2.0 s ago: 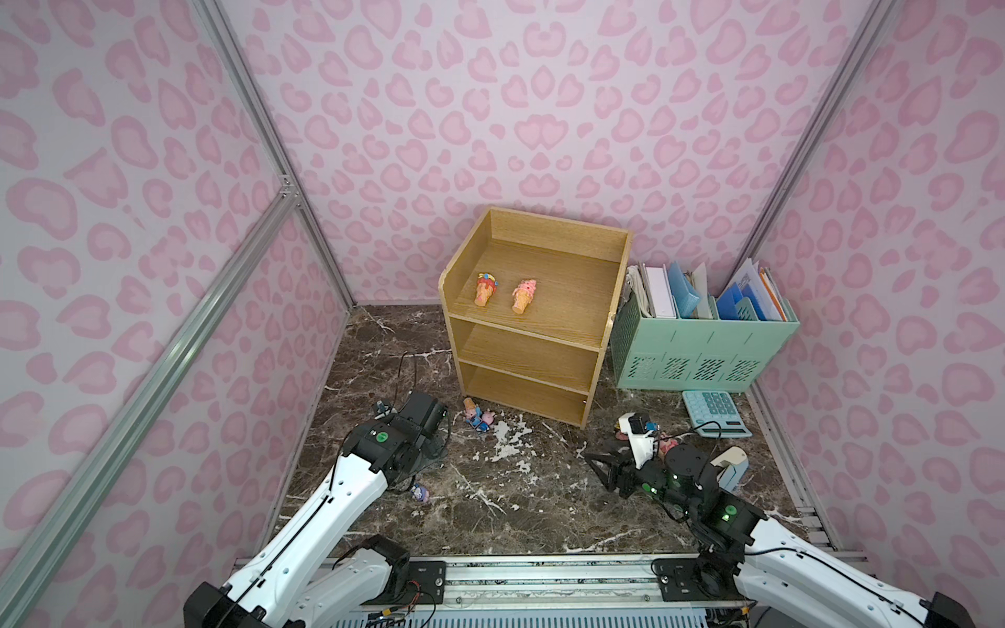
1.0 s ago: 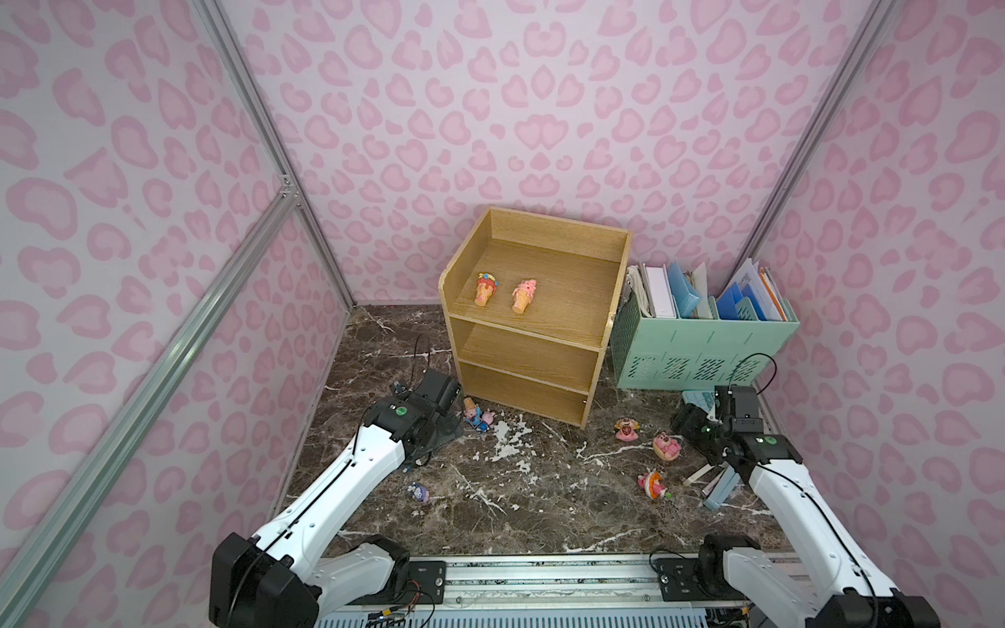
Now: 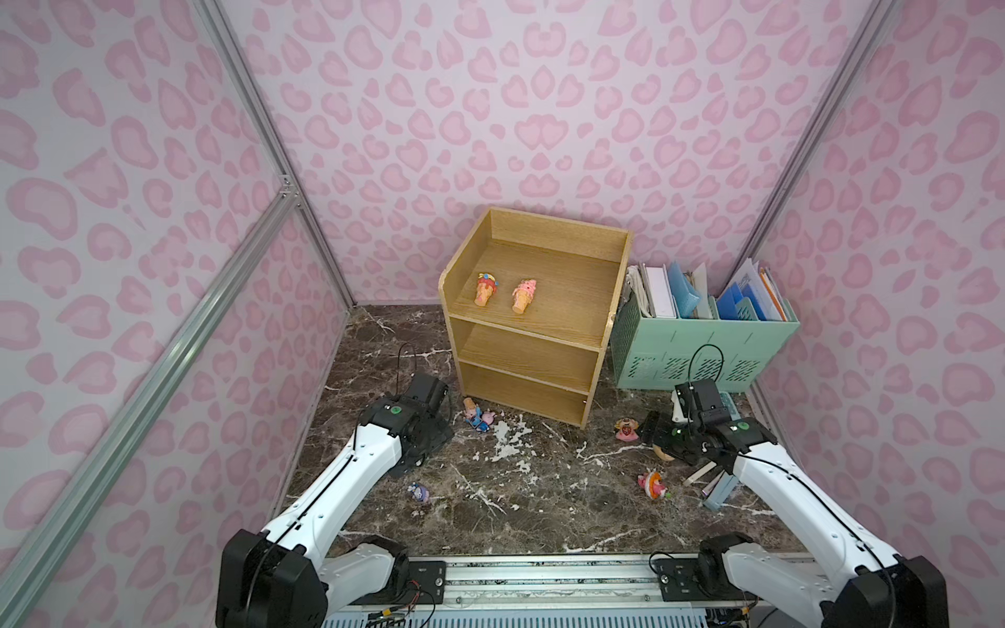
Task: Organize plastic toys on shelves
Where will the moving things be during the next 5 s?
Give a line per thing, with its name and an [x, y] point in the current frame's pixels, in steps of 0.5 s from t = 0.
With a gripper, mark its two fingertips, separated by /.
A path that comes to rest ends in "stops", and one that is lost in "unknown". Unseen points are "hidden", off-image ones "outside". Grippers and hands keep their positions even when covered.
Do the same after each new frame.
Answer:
blue-topped ice cream cone toy: [474, 414] [474, 414] [474, 414] [474, 414] [474, 414] [474, 416] [473, 420] [470, 425] [478, 462] [483, 473] [485, 473]
robot's left gripper: [400, 463]/[437, 435] [375, 466]/[411, 435] [363, 466]/[399, 436] [363, 463]/[399, 435] [422, 453]/[447, 436] [454, 422]/[475, 405] [463, 419]/[482, 405] [465, 421]/[477, 412] [481, 453]/[496, 454] [430, 466]/[466, 460] [393, 463]/[430, 447]
robot's right gripper: [639, 430]/[665, 443] [627, 421]/[653, 431] [640, 423]/[666, 436] [638, 426]/[662, 437] [622, 431]/[644, 432] [617, 426]/[637, 425] [625, 426]/[646, 423] [629, 426]/[649, 424] [591, 453]/[603, 438] [519, 537]/[529, 496] [474, 485]/[494, 454]

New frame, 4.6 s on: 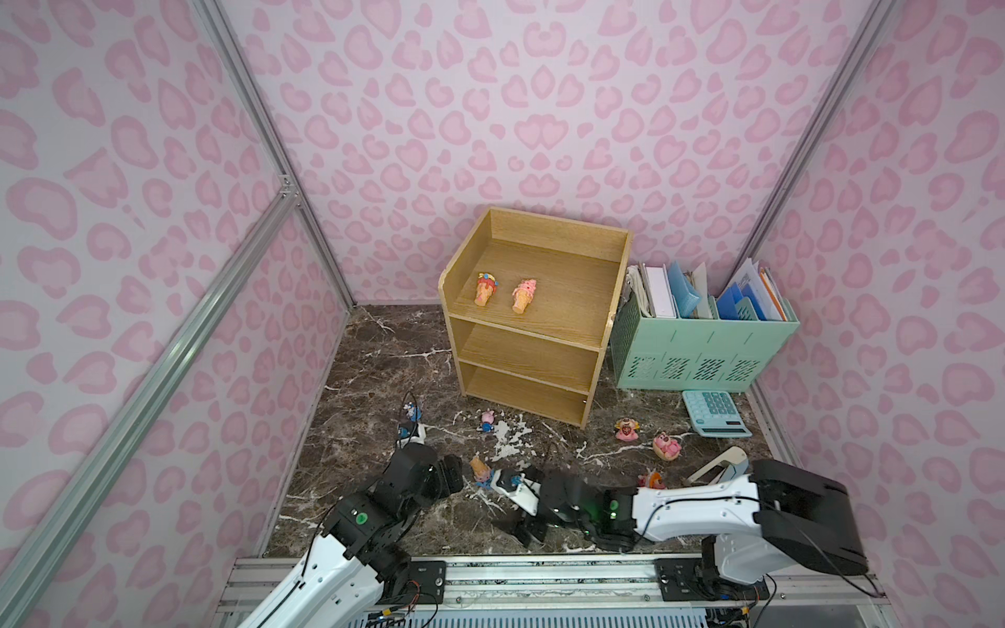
blue-topped ice cream cone toy: [484, 473] [485, 473] [487, 473] [488, 473] hidden hidden [545, 477] [542, 466] [531, 437] [533, 422] [536, 420]
robot's left gripper: [424, 470]/[460, 461] [388, 464]/[425, 447] [386, 467]/[423, 450] [435, 463]/[465, 457] [524, 465]/[538, 463] [549, 472]/[562, 474] [554, 470]/[558, 471] [531, 463]/[535, 465] [511, 432]/[515, 436] [518, 419]/[520, 425] [524, 420]/[526, 428]
robot's right gripper: [494, 521]/[509, 481] [474, 479]/[494, 452] [482, 483]/[489, 472] [511, 476]/[515, 457] [561, 479]/[560, 458] [559, 482]/[556, 461] [558, 486]/[554, 465] [560, 482]/[566, 431] [570, 440]/[574, 408] [558, 454]/[548, 424] [555, 435]/[549, 407]

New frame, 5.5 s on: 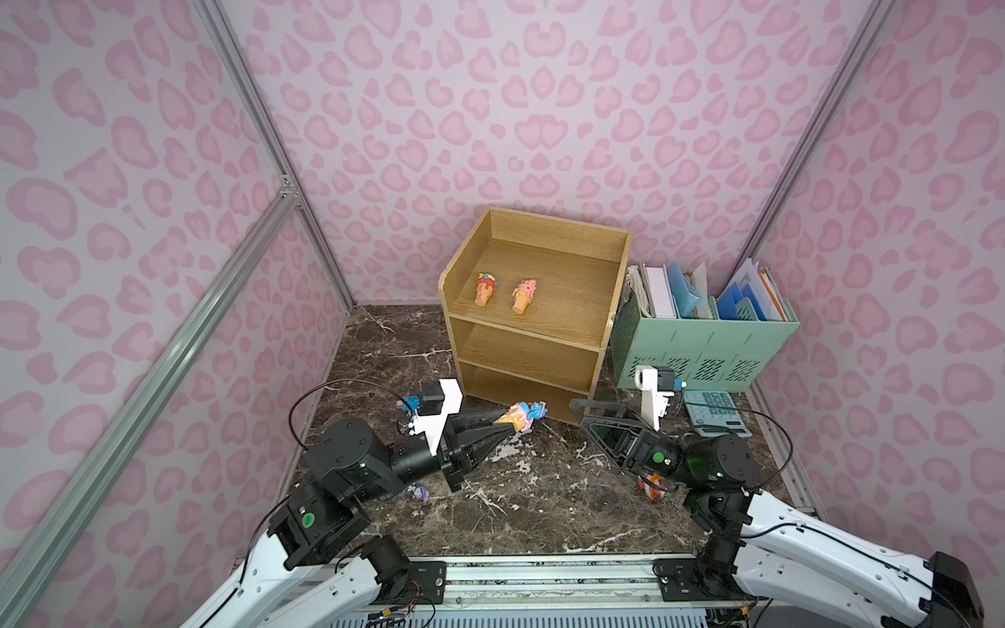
blue-topped ice cream cone toy: [521, 416] [523, 440] [526, 442] [528, 440] [548, 427] [567, 425] [569, 429] [566, 426] [565, 392] [572, 295] hidden
robot's left gripper: [508, 414]/[514, 425] [512, 434]/[513, 447] [522, 444]/[521, 455] [522, 434]/[522, 445] [519, 429]/[520, 467] [523, 431]/[535, 484] [545, 411]/[560, 455] [557, 424]/[563, 440] [547, 405]/[554, 416] [561, 299]/[572, 302] [555, 309]/[566, 311]
robot's right gripper: [583, 419]/[572, 403] [571, 427]/[557, 431] [542, 431]/[530, 439] [537, 432]/[533, 434] [557, 430]/[553, 430] [588, 418]/[590, 412] [575, 429]/[576, 422] [574, 428]/[576, 422] [619, 398]/[634, 380] [662, 384]/[680, 382] [663, 386]/[680, 383]

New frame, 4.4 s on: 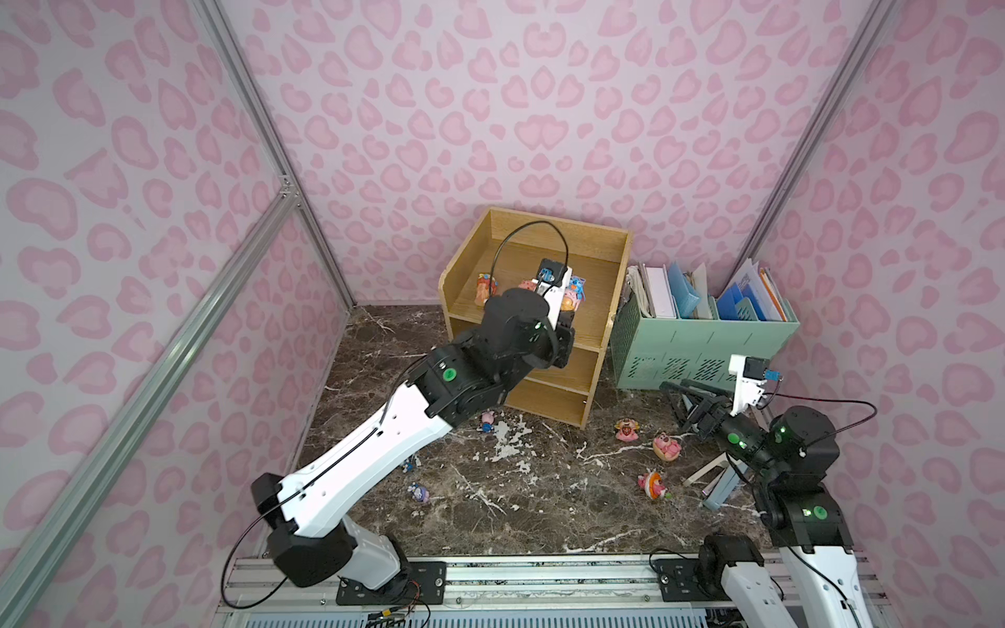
robot's left gripper: [558, 309]/[569, 313] [558, 303]/[568, 305] [556, 317]/[566, 319] [554, 315]/[575, 319] [546, 311]/[577, 317] [559, 298]/[572, 300] [560, 301]/[572, 302] [556, 307]/[569, 309] [542, 300]/[564, 303] [472, 357]/[514, 373] [421, 435]/[452, 421]
robot's right gripper: [662, 384]/[681, 381] [663, 386]/[680, 383] [663, 387]/[680, 383] [662, 388]/[679, 385] [662, 389]/[679, 386] [661, 390]/[678, 387] [661, 390]/[677, 387] [661, 391]/[677, 388] [660, 391]/[677, 388] [648, 412]/[662, 402] [593, 460]/[606, 444]

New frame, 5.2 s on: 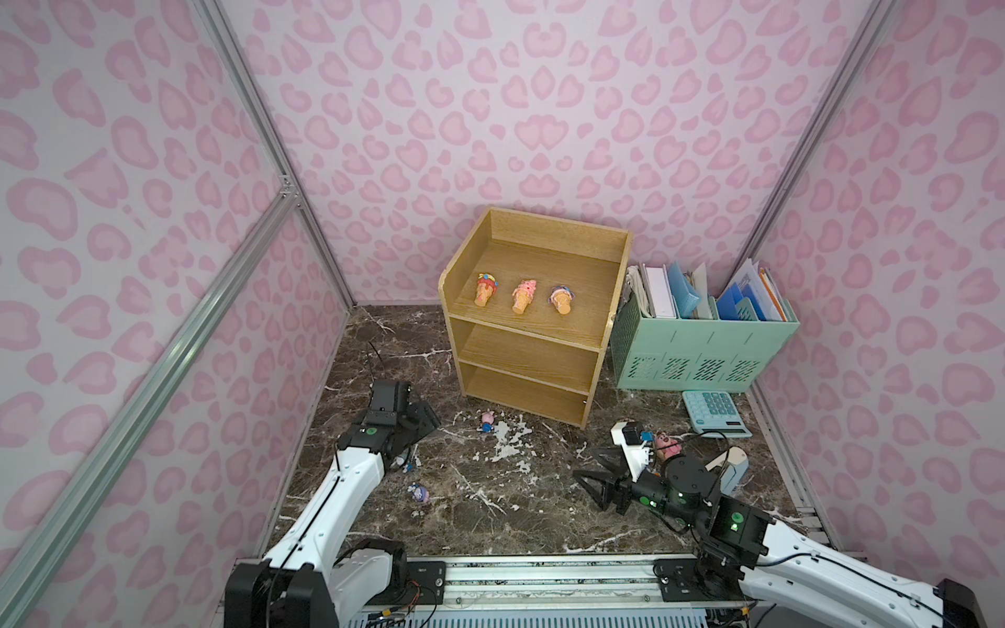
small blue and white cat figurine: hidden hidden [413, 414] [437, 421] [495, 437] [554, 454] hidden hidden hidden [565, 465] [537, 447]
robot's left gripper: [407, 431]/[432, 414] [400, 418]/[421, 400] [408, 419]/[421, 407] [417, 423]/[426, 416] [491, 464]/[502, 465] [546, 468]/[551, 482] [561, 471]/[560, 487] [561, 472]/[560, 487] [556, 459]/[555, 497] [464, 431]/[501, 455] [448, 433]/[481, 430]
robot's right gripper: [575, 472]/[591, 453] [582, 464]/[599, 445] [573, 466]/[592, 448] [574, 463]/[593, 444] [592, 441]/[603, 428] [580, 466]/[587, 457] [568, 482]/[574, 477] [559, 483]/[563, 481] [560, 480]/[561, 479] [571, 474]/[573, 471] [540, 459]/[545, 454]

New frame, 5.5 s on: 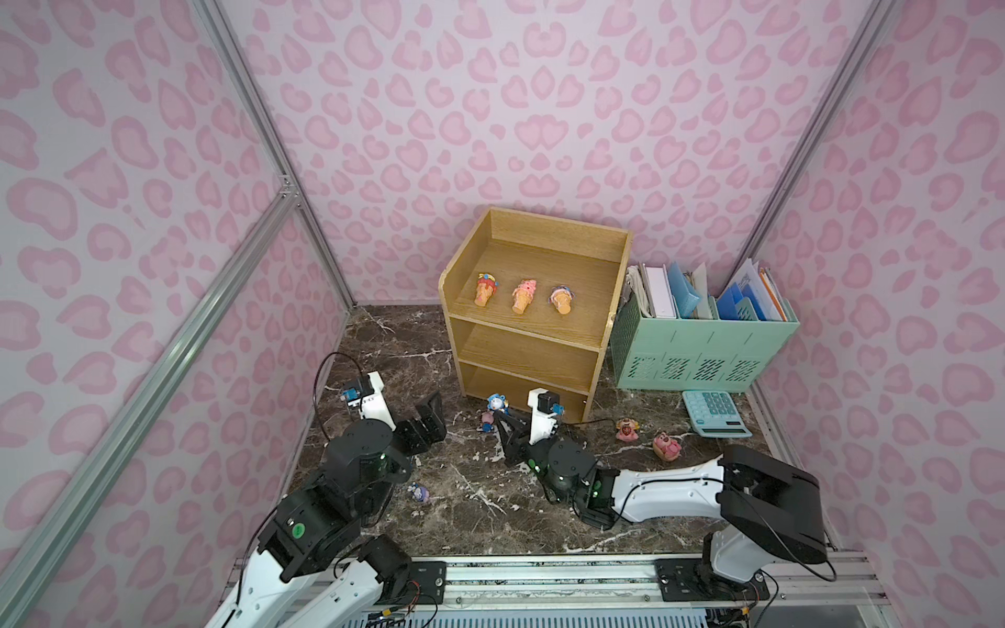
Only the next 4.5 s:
small blue and white cat figurine: [496, 403] [479, 363] [478, 347] stops
robot's left gripper: [397, 407]/[439, 393] [377, 412]/[420, 394] [365, 419]/[411, 402] [364, 421]/[410, 405] [361, 423]/[408, 407] [355, 424]/[402, 408] [380, 430]/[421, 415] [419, 457]/[446, 445] [395, 477]/[417, 463] [395, 466]/[414, 449]
robot's right gripper: [497, 411]/[505, 409] [474, 364]/[483, 364] [473, 350]/[482, 352] [478, 345]/[487, 348] [471, 342]/[491, 348] [460, 371]/[495, 372] [483, 442]/[516, 419] [517, 466]/[537, 442] [507, 486]/[521, 463] [513, 489]/[526, 464]

